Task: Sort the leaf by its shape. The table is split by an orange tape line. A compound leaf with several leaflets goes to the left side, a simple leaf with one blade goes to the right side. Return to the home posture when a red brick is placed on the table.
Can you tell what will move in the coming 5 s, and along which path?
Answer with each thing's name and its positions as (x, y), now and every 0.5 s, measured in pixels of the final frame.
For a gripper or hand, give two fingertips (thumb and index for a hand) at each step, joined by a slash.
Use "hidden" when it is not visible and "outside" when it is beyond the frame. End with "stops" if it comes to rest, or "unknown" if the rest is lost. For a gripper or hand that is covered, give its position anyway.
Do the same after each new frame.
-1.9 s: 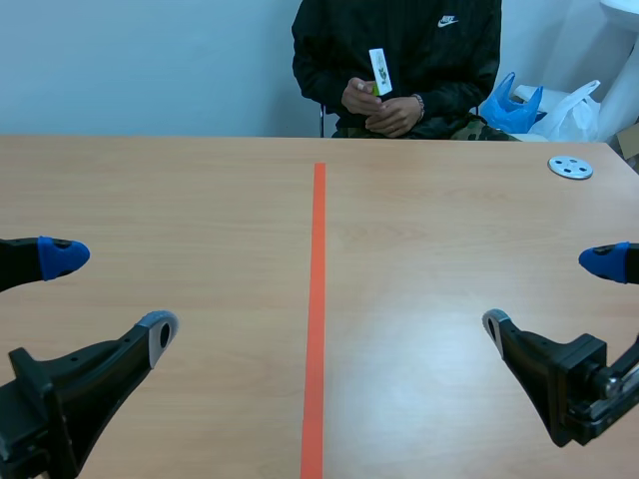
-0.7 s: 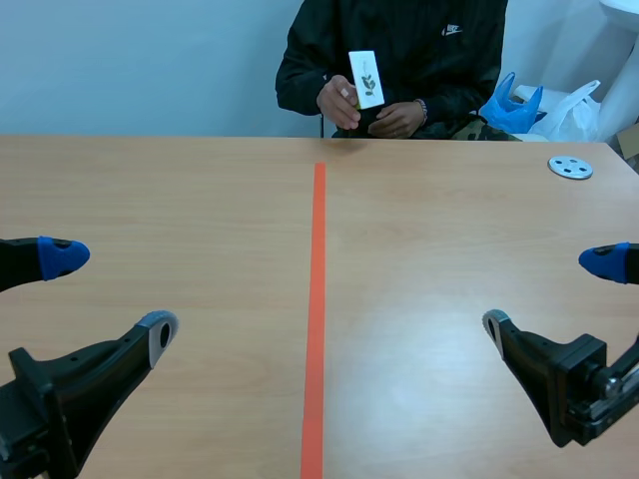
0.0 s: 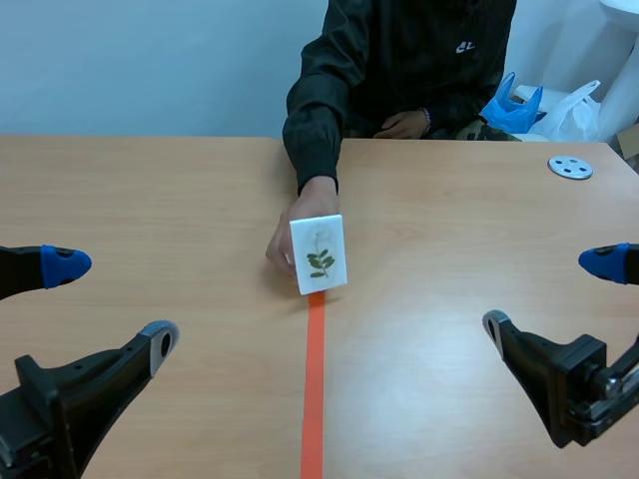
white card with small compound leaf: (318, 254) (315, 279) (313, 278) (313, 278) (313, 278) (313, 278) (313, 278) (303, 286) (303, 250) (437, 191) (540, 207)
white card with fern leaf: hidden hidden hidden hidden hidden hidden hidden hidden (521, 126) (481, 101) (443, 101)
hand on the left: (321, 261)/(297, 273) (329, 273)/(296, 283) (435, 72)/(437, 73) (432, 91)/(438, 95) (428, 111)/(438, 117) (424, 131)/(438, 139) (432, 134)/(443, 140) (441, 135)/(452, 141) (441, 136)/(451, 142) (459, 110)/(470, 119) (434, 105)/(444, 115)
hand on the right: (383, 125)/(374, 137) (384, 127)/(376, 138) (381, 124)/(372, 136) (385, 122)/(380, 133) (389, 120)/(388, 130) (393, 118)/(395, 127) (530, 94)/(540, 92) (520, 125)/(528, 129) (519, 113)/(524, 121) (491, 86)/(496, 93) (451, 89)/(454, 98)
robot's right gripper: (495, 318)/(584, 263) (495, 318)/(584, 263) (496, 319)/(584, 265) (483, 302)/(567, 253) (389, 321)/(455, 280) (304, 304)/(363, 263) (274, 297)/(317, 264) (294, 298)/(305, 289) (296, 263)/(300, 260) (422, 195)/(426, 194) (538, 207)/(543, 207)

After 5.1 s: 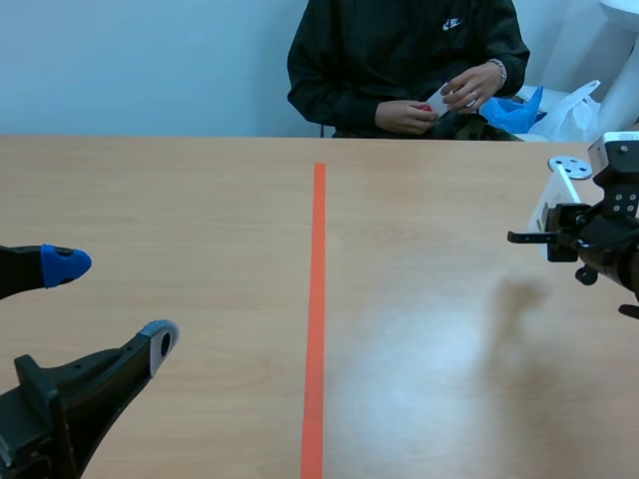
white card with small compound leaf: (557, 214) (576, 229) (582, 252) (585, 255) stops
white card with fern leaf: (436, 103) (412, 94) (384, 85) (367, 91) (349, 114) (331, 203) (313, 292) (316, 293) stops
hand on the left: (427, 106)/(436, 116) (406, 104)/(409, 115) (377, 96)/(380, 108) (356, 98)/(359, 112) (338, 118)/(337, 133) (336, 210)/(317, 219) (334, 302)/(298, 304) (378, 242)/(356, 245) (421, 182)/(415, 185) (455, 134)/(462, 138) (455, 134)/(462, 138)
hand on the right: (443, 91)/(445, 101) (436, 106)/(438, 118) (448, 137)/(454, 143) outside outside outside outside outside outside outside outside
robot's right gripper: (550, 214)/(554, 214) (574, 235)/(580, 236) (569, 247)/(601, 250) (584, 162)/outside (541, 167)/(619, 152) (497, 255)/(574, 213) (463, 266)/(538, 218) (463, 268)/(539, 218) (449, 289)/(519, 241) (390, 294)/(450, 248) (317, 307)/(374, 262)

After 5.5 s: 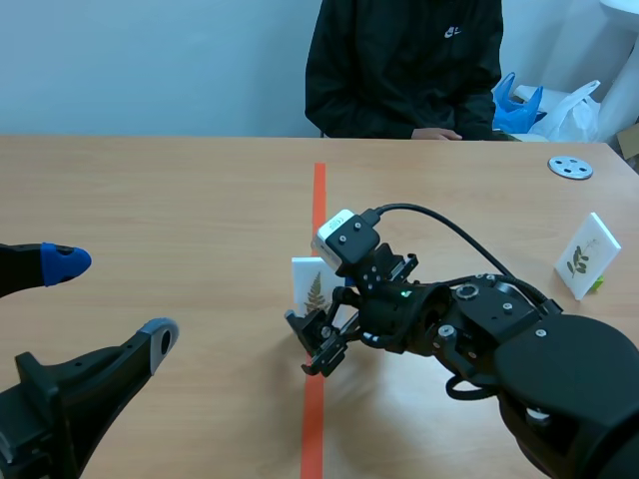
white card with fern leaf: (319, 293) (319, 294) (354, 272) (443, 216) (542, 221) (578, 252) (584, 260) (583, 269) stops
white card with round leaf: hidden hidden hidden hidden hidden hidden hidden (527, 85) (446, 77) (368, 88) (327, 227)
hand on the left: (454, 134)/(461, 138) (454, 134)/(461, 138) (454, 134)/(461, 138) (454, 134)/(461, 138) (457, 134)/(464, 138) (465, 135)/(472, 140) (470, 131)/(475, 138) (478, 121)/(480, 132) (441, 87)/(439, 97) (357, 90)/(367, 107) (336, 219)/(313, 234)
hand on the right: outside outside outside outside (555, 109)/(576, 106) (526, 134)/(541, 136) outside (530, 73)/(536, 83) (451, 68)/(457, 79) (441, 122)/(437, 136) outside
robot's right gripper: (290, 313)/(330, 278) (309, 298)/(315, 292) (304, 278)/(307, 275) (417, 214)/(421, 212) (554, 204)/(559, 204) (568, 251)/(573, 252) (567, 254)/(594, 257) (576, 211)/(621, 217) (578, 117)/outside (521, 212)/(614, 182) (519, 226)/(612, 197)

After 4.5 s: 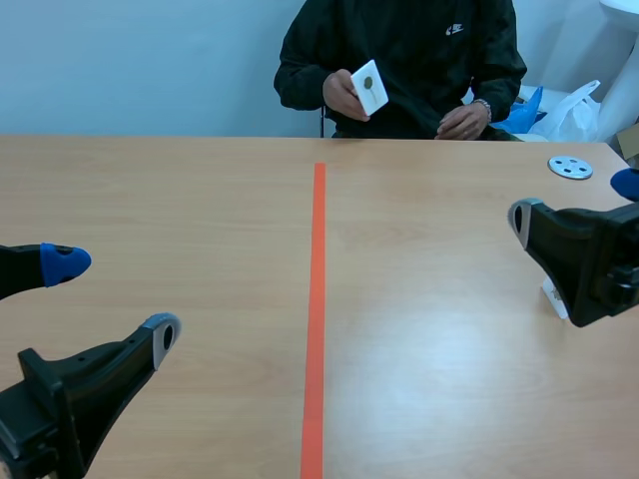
white card with round leaf: (368, 88) (327, 227) (319, 270) (319, 289) (319, 308) (319, 312) (319, 312) (320, 312) (320, 313) (320, 314) (316, 310)
hand on the left: (357, 90)/(367, 107) (336, 219)/(313, 234) outside outside outside outside outside (401, 9)/(408, 9) (420, 53)/(428, 56) (438, 98)/(448, 102) (452, 134)/(462, 140)
hand on the right: (441, 122)/(437, 136) outside outside outside outside outside outside outside outside outside (461, 138)/(465, 143)
robot's left gripper: (84, 265)/(165, 316) (85, 269)/(165, 321) (90, 278)/(168, 333) (98, 257)/(171, 313) (155, 275)/(212, 323) (229, 279)/(274, 333) (286, 277)/(333, 333) (299, 281)/(348, 334) (307, 281)/(358, 333) (323, 307)/(332, 316) (320, 307)/(321, 308)
robot's right gripper: (521, 212)/(614, 182) (519, 226)/(612, 197) (518, 231)/(611, 202) (518, 231)/(611, 202) (521, 241)/(615, 206) (525, 242)/(622, 206) stops

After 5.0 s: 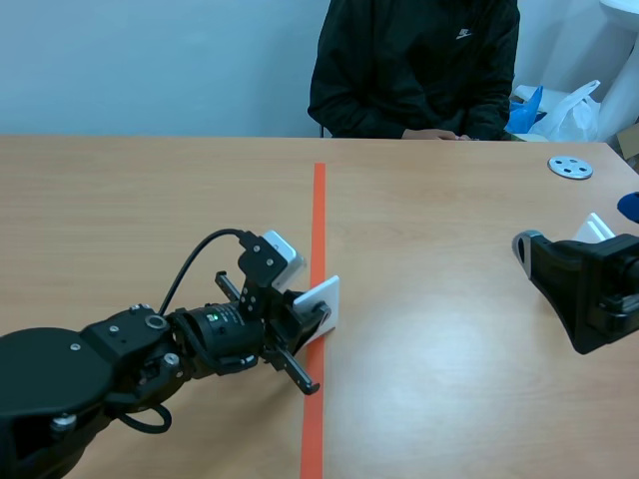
white card with round leaf: (316, 310) (193, 178) (103, 219) (105, 230) (107, 242) (110, 253) stops
hand on the left: (452, 134)/(462, 140) (448, 135)/(456, 140) (445, 137)/(451, 141) (446, 132)/(453, 138) (447, 127)/(455, 136) (448, 123)/(456, 134) (461, 128)/(461, 137) (472, 133)/(472, 139) (479, 135)/(485, 139) (464, 124)/(469, 132) (425, 100)/(428, 118)
hand on the right: (461, 138)/(465, 143) outside outside outside outside (455, 124)/(442, 136) (510, 115)/(513, 118) (527, 118)/(538, 119) (517, 133)/(528, 138) (530, 123)/(538, 130) (504, 84)/(506, 99)
robot's left gripper: (320, 307)/(321, 308) (201, 175)/(202, 175) (106, 211)/(107, 211) (99, 236)/(100, 236) (103, 242)/(108, 241) (72, 225)/(125, 219) (109, 165)/(178, 179) (167, 215)/(242, 254) (168, 253)/(244, 294) (172, 249)/(249, 285) (173, 257)/(249, 294)

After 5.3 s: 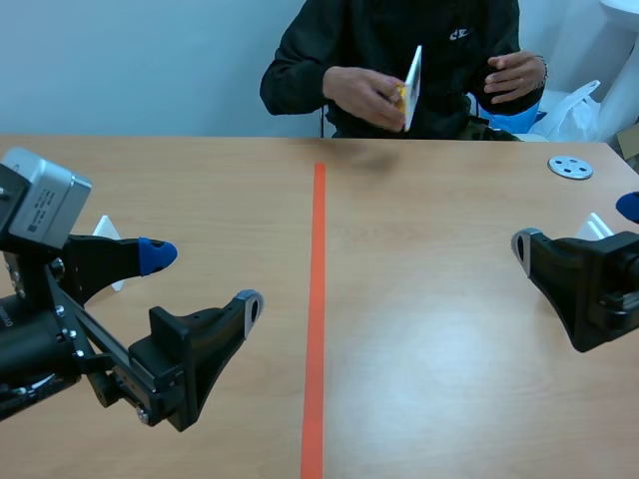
white card with ginkgo leaf: (411, 89) (335, 259) (318, 295) (318, 295) (318, 295) (318, 295) (318, 295) (318, 295) (316, 293) (303, 281) (295, 274)
hand on the left: (402, 86)/(403, 110) (348, 260)/(314, 269) (357, 254)/(302, 261) (444, 149)/(431, 159) (456, 135)/(452, 141) stops
hand on the right: (489, 61)/(486, 80) (493, 97)/(478, 123) (492, 111)/(476, 137) (493, 134)/(495, 143) (493, 140)/(498, 146) stops
robot's left gripper: (173, 257)/(249, 294) (173, 259)/(249, 297) (173, 260)/(249, 302) (181, 224)/(253, 278) (189, 236)/(244, 282) (234, 250)/(280, 301) (287, 267)/(329, 320) (299, 269)/(339, 324) (311, 285)/(323, 302) (306, 291)/(306, 292) (254, 231)/(255, 231)

